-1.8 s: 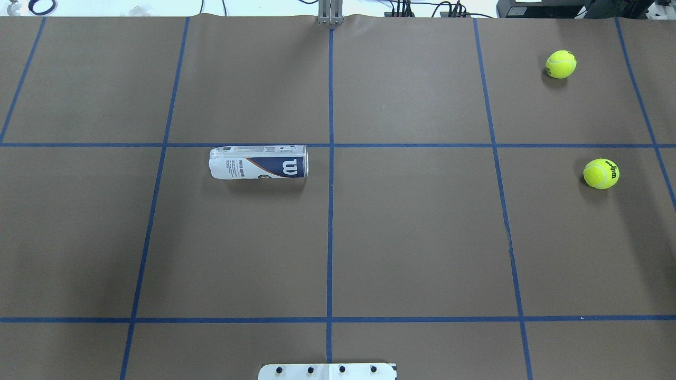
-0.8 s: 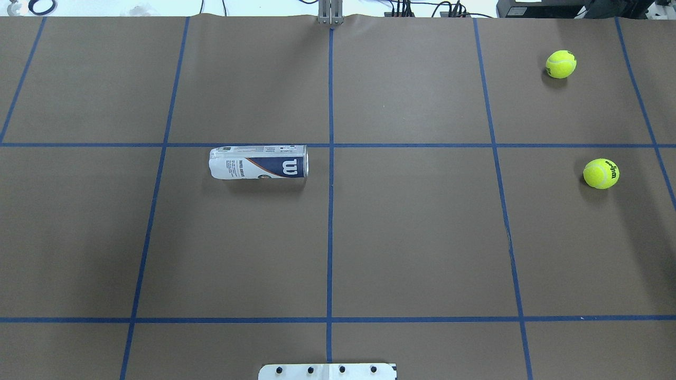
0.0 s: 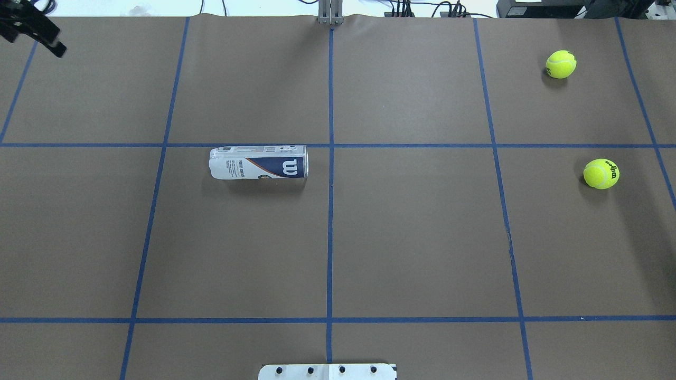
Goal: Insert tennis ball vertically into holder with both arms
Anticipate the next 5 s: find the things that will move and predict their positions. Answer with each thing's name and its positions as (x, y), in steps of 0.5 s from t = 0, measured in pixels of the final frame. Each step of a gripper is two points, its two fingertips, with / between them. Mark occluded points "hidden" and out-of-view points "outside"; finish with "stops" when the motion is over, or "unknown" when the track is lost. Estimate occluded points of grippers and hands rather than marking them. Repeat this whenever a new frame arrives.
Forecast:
robot's left gripper: (18, 39)/(61, 53) (167, 59)/(201, 88) (250, 98)/(270, 134) (280, 108)/(297, 139) (280, 113)/(295, 141) (269, 103)/(281, 141) (270, 110)/(282, 148) (278, 119)/(290, 156) (287, 125)/(295, 158) (301, 130)/(306, 162) (304, 131)/(306, 165)

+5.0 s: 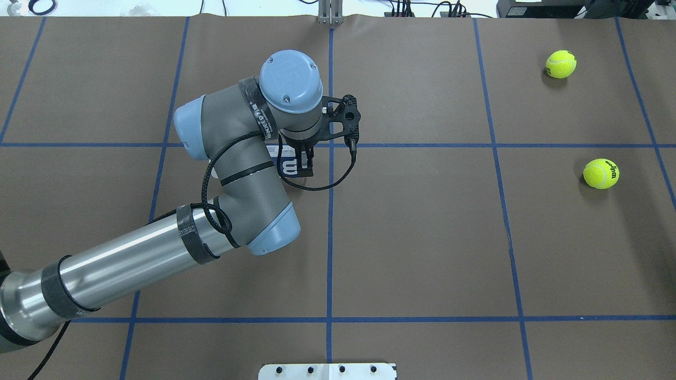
Wilson tennis ball can: (259, 163) (259, 163) (259, 163) (259, 163) (259, 163) (261, 157) (283, 137) (308, 107) (312, 98) (310, 109) (311, 118)
robot's left gripper: (304, 131)/(306, 165) (302, 131)/(303, 169) (301, 136)/(303, 173) (301, 142)/(303, 179) (302, 144)/(304, 180) (304, 143)/(305, 173) (319, 113)/(326, 146) (344, 57)/(366, 90) (302, 50)/(329, 76) (296, 75)/(322, 97) (295, 82)/(321, 104)

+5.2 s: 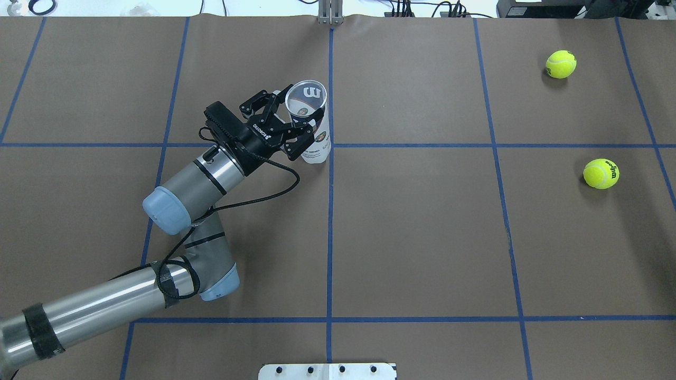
robot's left gripper: (296, 87)/(322, 109) (299, 95)/(324, 116) (294, 92)/(325, 118) (298, 80)/(331, 107) (288, 58)/(325, 86) (232, 78)/(269, 102) (194, 115)/(229, 134) (219, 137)/(254, 151) (232, 143)/(267, 158) (227, 145)/(262, 160) (226, 146)/(260, 160)
robot's right gripper: outside outside outside outside outside outside outside outside (626, 149)/(667, 147) (602, 159)/(640, 155) (590, 164)/(627, 159)

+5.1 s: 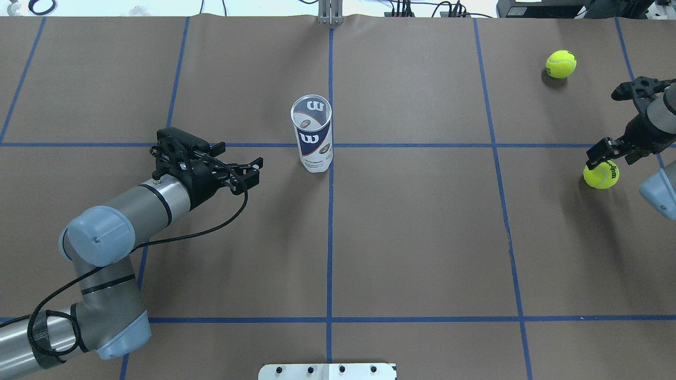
yellow tennis ball: (601, 173) (601, 173) (601, 173) (594, 162) (575, 138) (546, 120) (518, 102) (500, 96) (490, 97) (480, 98) (474, 95)
robot's left gripper: (226, 146)/(260, 160) (225, 145)/(260, 160) (226, 146)/(260, 160) (229, 146)/(264, 161) (247, 145)/(282, 159) (267, 156)/(301, 170) (289, 154)/(324, 168) (291, 150)/(327, 164) (294, 142)/(330, 156) (291, 135)/(326, 149) (298, 135)/(333, 148)
robot's right gripper: (588, 165)/(624, 159) (581, 172)/(617, 166) (582, 174)/(614, 168) (580, 163)/(605, 159) (557, 134)/(582, 133) (525, 107)/(551, 109) (498, 93)/(525, 98) (481, 90)/(509, 97) (471, 92)/(498, 98) (463, 92)/(490, 98) (457, 90)/(484, 97)

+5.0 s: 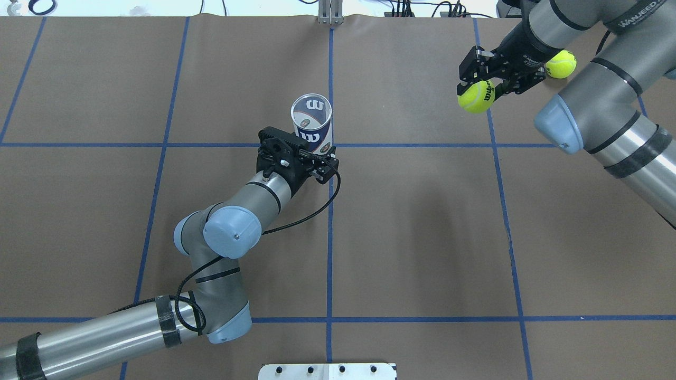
yellow tennis ball: (476, 96) (450, 89) (416, 87) (389, 89) (363, 93) (339, 98) (322, 95) (318, 89) (314, 87) (314, 87) hidden
robot's right gripper: (458, 90)/(485, 97) (433, 83)/(461, 92) (396, 79)/(425, 90) (373, 80)/(404, 93) (346, 84)/(377, 97) (318, 94)/(351, 106) (303, 86)/(336, 99) (301, 80)/(333, 92) (297, 79)/(329, 91) (292, 76)/(334, 92) (288, 71)/(333, 90)

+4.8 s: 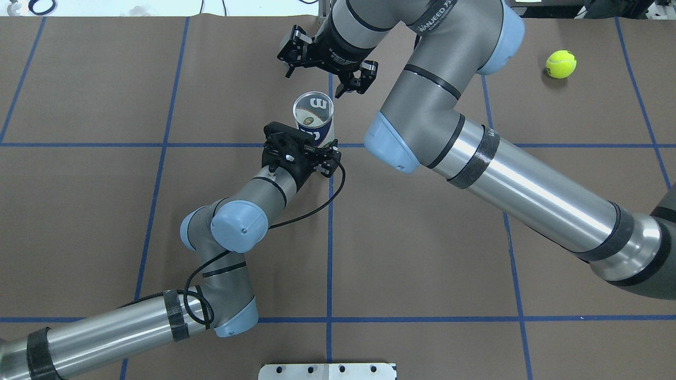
robot's right gripper: (289, 73)/(334, 92) (295, 64)/(341, 82) (378, 42)/(420, 50) (487, 43)/(525, 38) (537, 47)/(574, 37) (552, 51)/(588, 39) (552, 56)/(588, 43) (538, 62)/(572, 48) (540, 69)/(573, 55) (545, 71)/(579, 56) (549, 69)/(575, 58)

